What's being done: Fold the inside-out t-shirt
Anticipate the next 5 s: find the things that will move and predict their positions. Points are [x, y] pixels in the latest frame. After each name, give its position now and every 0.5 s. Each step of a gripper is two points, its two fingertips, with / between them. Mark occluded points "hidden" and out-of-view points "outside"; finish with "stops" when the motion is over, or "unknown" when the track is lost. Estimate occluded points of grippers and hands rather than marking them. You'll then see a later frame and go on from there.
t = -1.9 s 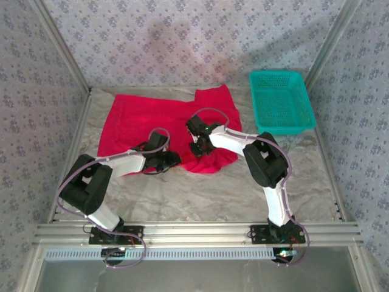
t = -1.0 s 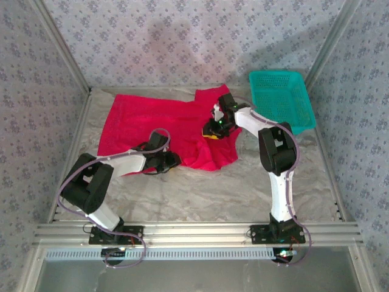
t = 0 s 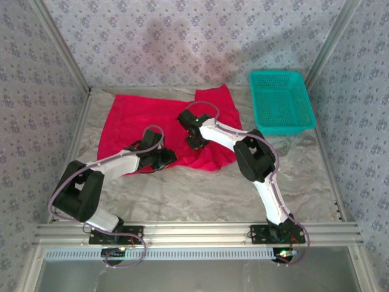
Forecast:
robot's left gripper: [170, 163]/[175, 159] [170, 163]/[175, 159] [170, 163]/[175, 160] [170, 163]/[175, 160] [167, 166]/[172, 163] [165, 163]/[170, 160] [165, 163]/[170, 160] [165, 164]/[170, 160] [164, 163]/[169, 160] [162, 164]/[167, 161] [161, 165]/[165, 162]
robot's right gripper: [198, 145]/[202, 143] [198, 139]/[199, 139] [196, 137]/[198, 137] [191, 140]/[196, 139] [187, 145]/[194, 140] [195, 139]/[197, 137] [193, 139]/[200, 134] [195, 132]/[196, 132] [191, 135]/[198, 130] [190, 137]/[197, 132] [195, 133]/[195, 133]

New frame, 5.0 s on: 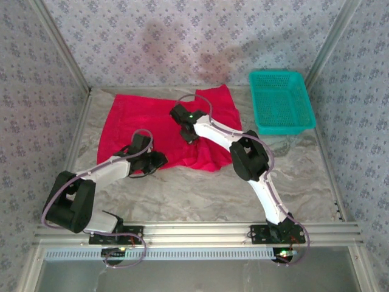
red t-shirt: [170, 131] [170, 131] [170, 132] [169, 132] [169, 131] [169, 132] [170, 132] [170, 127] [167, 102] [166, 111] [170, 141]
robot's left gripper: [161, 165]/[165, 162] [156, 163]/[161, 159] [143, 159]/[148, 153] [114, 167]/[118, 156] [110, 174]/[114, 162] [101, 172]/[105, 160] [104, 179]/[107, 171] [92, 153]/[92, 153] [57, 90]/[57, 90] [26, 53]/[26, 53] [64, 74]/[64, 74]
robot's right gripper: [195, 133]/[195, 133] [189, 128]/[190, 128] [194, 143]/[202, 141] [192, 152]/[200, 148] [206, 141]/[207, 141] [214, 150]/[214, 150] [215, 147]/[216, 147] [226, 121]/[227, 121] [269, 66]/[269, 66] [304, 61]/[304, 61] [271, 50]/[272, 50]

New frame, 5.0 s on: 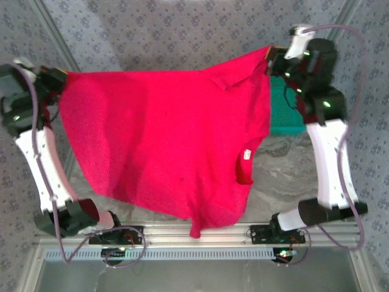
red t-shirt: [170, 141] [179, 159] [178, 160] [178, 160] [178, 159] [178, 158] [178, 150] [178, 141] [178, 141] [177, 136] [177, 135]
robot's left gripper: [62, 73]/[62, 73] [105, 113]/[111, 106] [131, 138]/[136, 131] [135, 145]/[141, 138] [137, 146]/[141, 140] [136, 147]/[141, 141] [132, 140]/[137, 133] [128, 124]/[132, 117] [123, 142]/[129, 134] [122, 143]/[127, 136] [109, 148]/[115, 140]
robot's right gripper: [273, 49]/[273, 49] [228, 79]/[240, 83] [211, 111]/[221, 115] [207, 116]/[213, 119] [206, 103]/[206, 104] [195, 104]/[206, 110] [207, 115]/[218, 120] [210, 98]/[220, 103] [202, 118]/[215, 120] [219, 128]/[232, 132] [220, 127]/[234, 130]

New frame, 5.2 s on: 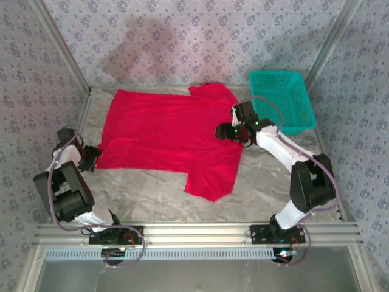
red t-shirt: [177, 135] [177, 135] [177, 134] [177, 134] [176, 133] [176, 133] [176, 133] [176, 133] [177, 135] [180, 141] [181, 143]
robot's left gripper: [97, 164]/[101, 155] [100, 168]/[100, 168] [102, 157]/[102, 157] [102, 157]/[102, 157] [103, 156]/[103, 156] [103, 156]/[103, 156] [103, 156]/[103, 156] [103, 156]/[103, 156] [103, 157]/[103, 157] [106, 173]/[106, 173] [103, 180]/[106, 171]
robot's right gripper: [219, 134]/[233, 136] [222, 152]/[234, 154] [224, 188]/[236, 190] [225, 184]/[226, 185] [201, 153]/[211, 154] [208, 171]/[217, 171] [206, 172]/[216, 172] [209, 175]/[215, 174] [219, 173]/[220, 173] [243, 206]/[244, 206] [243, 197]/[257, 201]

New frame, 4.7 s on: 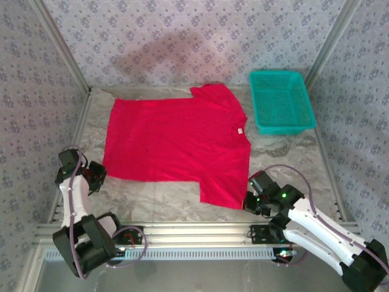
robot's left gripper: [105, 175]/[105, 175] [99, 172]/[103, 163] [123, 124]/[128, 118] [116, 127]/[120, 119] [119, 142]/[124, 134] [108, 158]/[114, 149] [102, 180]/[105, 174] [106, 190]/[108, 186] [107, 184]/[107, 184] [108, 182]/[108, 182] [106, 179]/[106, 179]
robot's right gripper: [245, 208]/[245, 208] [238, 179]/[252, 182] [212, 111]/[222, 115] [218, 112]/[227, 116] [208, 127]/[218, 131] [215, 140]/[226, 142] [223, 157]/[235, 158] [224, 157]/[236, 159] [233, 202]/[244, 203] [237, 211]/[246, 212] [237, 199]/[237, 199]

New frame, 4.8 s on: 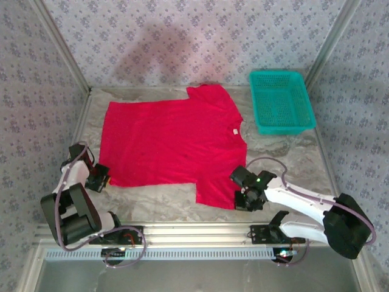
red t-shirt: [176, 145] [174, 138] [170, 129] [160, 123] [173, 135] [181, 146] [178, 125] [174, 112] [171, 121] [173, 152] [174, 147]
robot's left gripper: [107, 181]/[107, 181] [104, 172]/[104, 172] [90, 140]/[90, 140] [59, 87]/[59, 87] [69, 75]/[69, 75] [117, 109]/[117, 109] [106, 92]/[106, 92] [55, 59]/[55, 59] [7, 50]/[7, 50] [87, 79]/[87, 79] [113, 110]/[119, 104]
robot's right gripper: [241, 208]/[242, 208] [235, 188]/[236, 188] [243, 136]/[244, 136] [271, 79]/[272, 80] [287, 46]/[288, 46] [239, 85]/[240, 85] [247, 66]/[247, 67] [295, 44]/[296, 44] [346, 28]/[347, 28] [262, 47]/[262, 47] [222, 82]/[228, 84]

